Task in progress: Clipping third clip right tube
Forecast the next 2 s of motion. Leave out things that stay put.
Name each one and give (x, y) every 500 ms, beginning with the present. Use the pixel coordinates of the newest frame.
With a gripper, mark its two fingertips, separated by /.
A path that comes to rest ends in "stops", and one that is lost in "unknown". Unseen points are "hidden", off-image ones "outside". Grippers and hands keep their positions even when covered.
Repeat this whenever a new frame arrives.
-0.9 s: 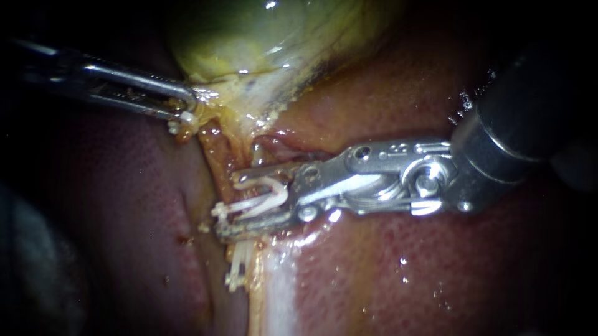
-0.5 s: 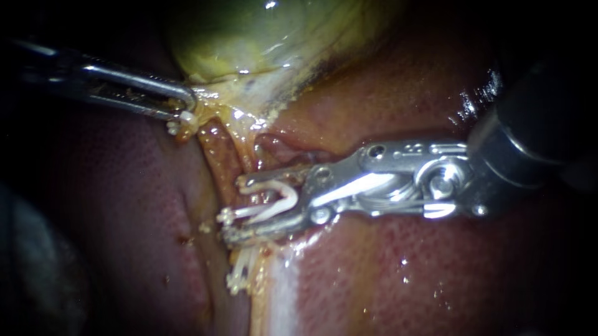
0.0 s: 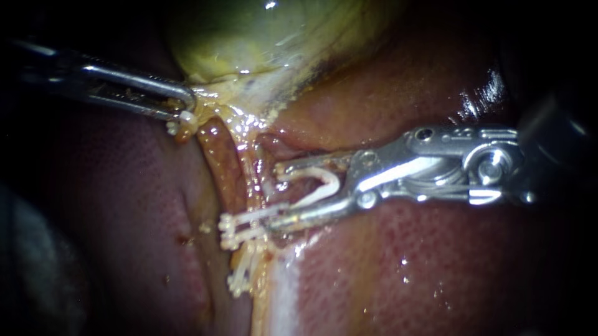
white surgical clip: (312, 190) (276, 172) (242, 165) (226, 142) hidden
thin tissue tube: (253, 197) (251, 196) (249, 194) (246, 177) (246, 169)
right gripper: (277, 171)/(266, 227) (243, 157)/(230, 200) (206, 155)/(193, 186) (180, 132)/(178, 160) (177, 123)/(179, 133)

